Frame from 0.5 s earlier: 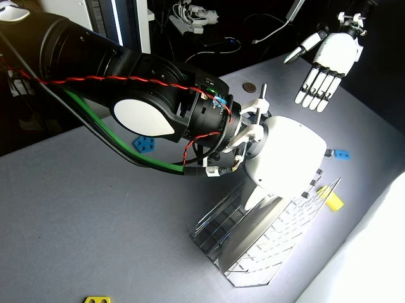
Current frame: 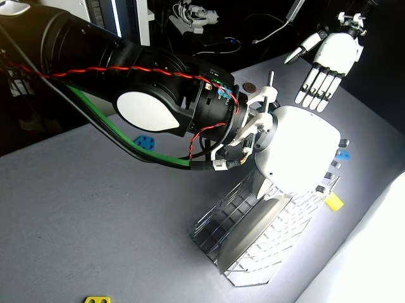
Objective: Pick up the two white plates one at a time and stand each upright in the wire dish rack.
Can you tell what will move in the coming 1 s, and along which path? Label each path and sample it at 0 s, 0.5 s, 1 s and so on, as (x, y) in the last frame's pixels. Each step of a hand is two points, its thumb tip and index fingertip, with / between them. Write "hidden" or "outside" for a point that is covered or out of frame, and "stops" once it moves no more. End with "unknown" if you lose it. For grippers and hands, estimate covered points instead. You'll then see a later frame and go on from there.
left robot hand: (276, 160)/(311, 191) (285, 151)/(323, 184) (294, 121)/(335, 151)
right robot hand: (285, 63)/(297, 102) (278, 61)/(288, 98) (263, 49)/(272, 86)

